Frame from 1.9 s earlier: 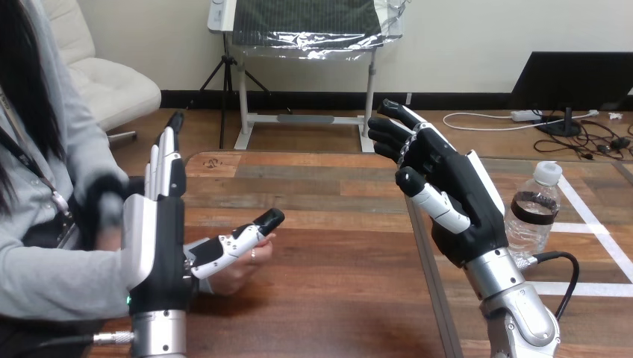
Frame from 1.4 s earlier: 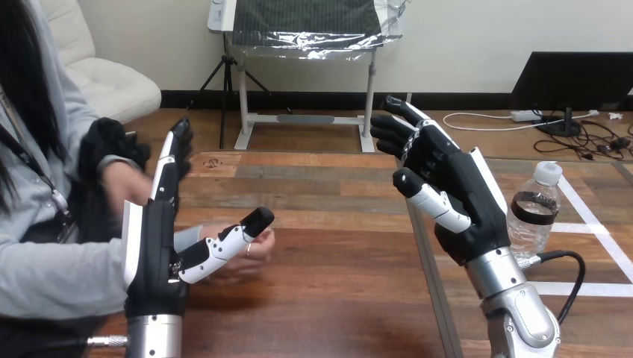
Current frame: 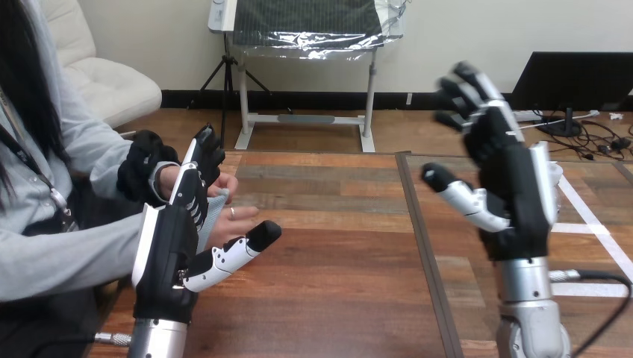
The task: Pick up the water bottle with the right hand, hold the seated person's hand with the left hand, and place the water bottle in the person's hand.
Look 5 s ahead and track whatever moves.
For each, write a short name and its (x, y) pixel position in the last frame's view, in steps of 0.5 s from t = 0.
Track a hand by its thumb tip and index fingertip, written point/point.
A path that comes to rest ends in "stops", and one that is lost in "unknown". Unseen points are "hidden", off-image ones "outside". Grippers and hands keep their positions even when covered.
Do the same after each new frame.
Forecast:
left robot hand: (277, 229)/(210, 127) (276, 228)/(212, 128) (275, 228)/(212, 128) (272, 228)/(210, 129) (270, 228)/(209, 129) (267, 227)/(207, 128) (265, 228)/(205, 129) (262, 230)/(203, 130) (260, 230)/(201, 131) (258, 229)/(198, 131) (256, 229)/(195, 132)
right robot hand: (426, 170)/(458, 66) (470, 159)/(526, 68) (493, 160)/(570, 81) (502, 156)/(580, 91) (505, 153)/(581, 100) (505, 149)/(577, 106) (508, 142)/(578, 105) (510, 136)/(580, 103) (513, 130)/(582, 102) (514, 130)/(583, 102) (516, 135)/(584, 103)
human hand on the left: (222, 192)/(234, 188) (217, 193)/(226, 192) (212, 198)/(223, 199) (217, 193)/(232, 195) (200, 190)/(211, 197) (112, 209)/(117, 223) outside outside outside outside outside
human hand on the right: (228, 195)/(258, 211) (226, 195)/(267, 209) (223, 203)/(267, 205) (227, 197)/(251, 205) (224, 213)/(244, 220) (218, 234)/(243, 237) (236, 234)/(257, 240) (259, 233)/(273, 242) (276, 232)/(284, 244) (271, 232)/(275, 247) (272, 233)/(276, 248)

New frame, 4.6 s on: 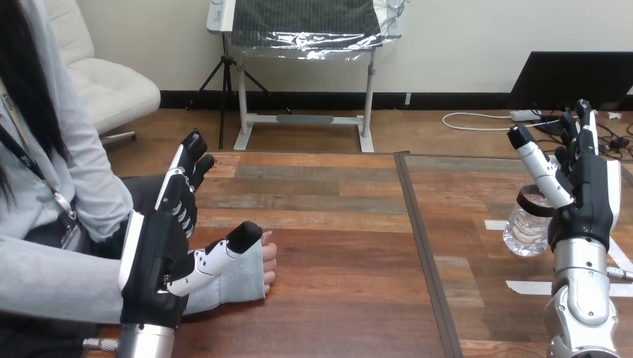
left robot hand: (257, 229)/(197, 131) (255, 229)/(195, 133) (254, 231)/(196, 136) (256, 230)/(199, 137) (258, 227)/(202, 136) (260, 226)/(205, 136) (261, 226)/(206, 138) (262, 226)/(208, 138) (263, 226)/(210, 138) (261, 225)/(209, 138) (264, 227)/(215, 140)
right robot hand: (514, 131)/(584, 102) (516, 136)/(585, 104) (526, 153)/(593, 115) (544, 152)/(621, 101) (551, 139)/(628, 79) (551, 128)/(631, 58) (544, 119)/(623, 46) (530, 110)/(599, 43) (517, 101)/(576, 41) (503, 114)/(552, 74) (500, 135)/(541, 113)

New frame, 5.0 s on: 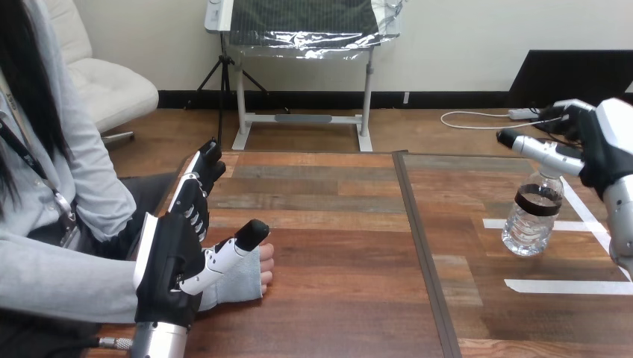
clear plastic water bottle: (535, 208) (531, 214) (527, 220) stops
right robot hand: (500, 135)/(541, 113) (495, 133)/(535, 119) (491, 131)/(529, 126) (487, 126)/(522, 127) (482, 117)/(514, 118) (478, 112)/(506, 110) (497, 100)/(536, 81) (522, 87)/(576, 47) (532, 90)/(595, 41) (520, 119)/(583, 77) (507, 147)/(571, 113)

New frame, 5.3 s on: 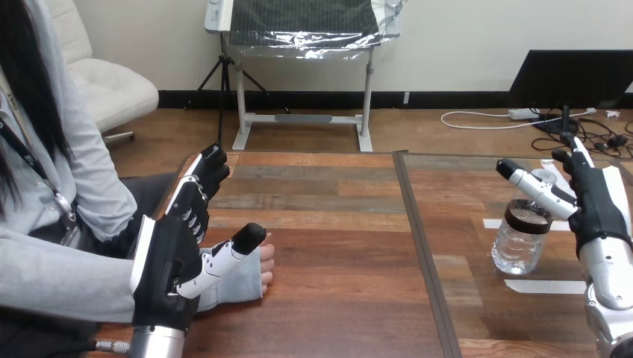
clear plastic water bottle: (525, 223) (525, 223) (522, 223) (517, 223) (512, 223) (506, 222) (500, 222) stops
left robot hand: (261, 230)/(218, 145) (261, 230)/(218, 145) (260, 232)/(217, 146) (259, 234)/(216, 146) (258, 235)/(215, 146) (252, 239)/(212, 149) (246, 241)/(208, 148) (243, 243)/(203, 148) (240, 246)/(200, 150) (237, 249)/(196, 153) (232, 251)/(192, 155)
right robot hand: (500, 164)/(564, 135) (491, 171)/(556, 143) (484, 180)/(550, 155) (477, 190)/(545, 167) (470, 200)/(539, 180) (464, 208)/(531, 186) (457, 215)/(522, 192) (454, 219)/(517, 196) (455, 223)/(515, 201) (463, 225)/(511, 206) (466, 223)/(501, 208)

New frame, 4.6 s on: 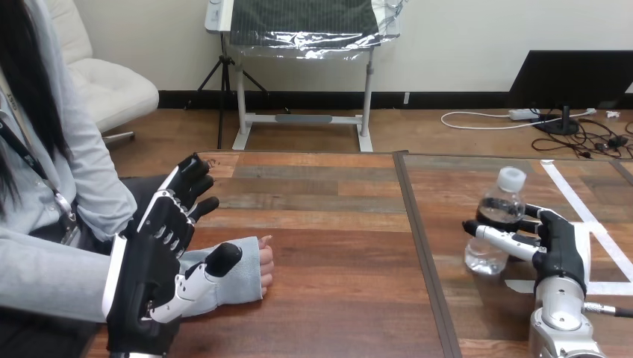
clear plastic water bottle: (497, 222) (497, 223) (497, 224) (494, 220) (492, 212) (490, 201) (488, 188) (491, 167) (499, 148) (507, 132) (513, 121)
left robot hand: (236, 249)/(196, 154) (231, 251)/(190, 155) (226, 253)/(185, 156) (226, 253)/(185, 156) (238, 256)/(194, 161) (261, 269)/(215, 173) (260, 284)/(217, 180) (234, 290)/(200, 176) (214, 304)/(193, 192) (201, 318)/(191, 213) (198, 331)/(194, 232)
right robot hand: (465, 225)/(510, 208) (466, 222)/(499, 208) (468, 218)/(488, 208) (466, 212)/(483, 203) (466, 203)/(481, 194) (465, 194)/(478, 183) (463, 182)/(475, 170) (465, 163)/(479, 149) (473, 146)/(484, 128) (479, 133)/(490, 111) (484, 123)/(496, 99)
human hand on the right: (271, 236)/(272, 252) (271, 236)/(272, 252) (272, 236)/(272, 252) (271, 236)/(272, 252) (271, 236)/(272, 252) (270, 236)/(271, 252) (270, 237)/(271, 253) (271, 239)/(272, 254) (273, 240)/(274, 255) (278, 243)/(277, 258) (284, 247)/(281, 261)

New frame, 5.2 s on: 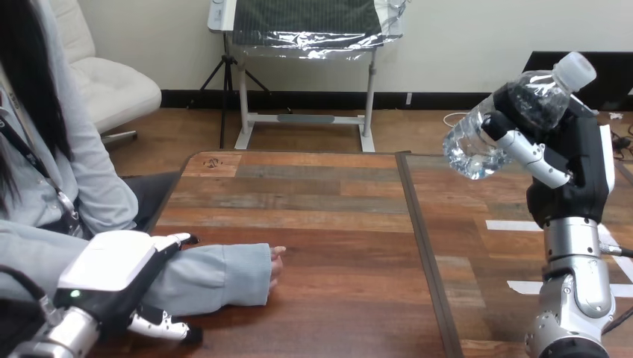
clear plastic water bottle: (515, 118) (515, 112) (511, 113) (506, 113) (500, 119) (495, 120) (483, 119) (475, 120) (474, 119) (459, 127) (424, 155)
left robot hand: (201, 336)/(197, 239) (203, 332)/(202, 236) (204, 319)/(205, 236) (204, 306)/(208, 236) (205, 295)/(210, 236) (203, 294)/(208, 237) (204, 294)/(208, 237) (206, 294)/(208, 237) (207, 297)/(208, 237) (211, 304)/(210, 238) (214, 307)/(212, 239)
right robot hand: (486, 121)/(497, 95) (484, 117)/(496, 90) (478, 119)/(490, 91) (472, 121)/(485, 92) (465, 128)/(477, 98) (461, 130)/(473, 99) (448, 130)/(460, 100) (441, 130)/(452, 100) (439, 130)/(450, 100) (426, 137)/(436, 109) (399, 168)/(403, 138)
human hand on the right: (285, 248)/(282, 262) (287, 247)/(284, 261) (289, 251)/(285, 263) (291, 254)/(286, 264) (295, 258)/(289, 268) (296, 263)/(288, 274) (297, 264)/(289, 275) (297, 263)/(290, 274) (296, 258)/(290, 271) (297, 265)/(290, 278) (301, 271)/(295, 283)

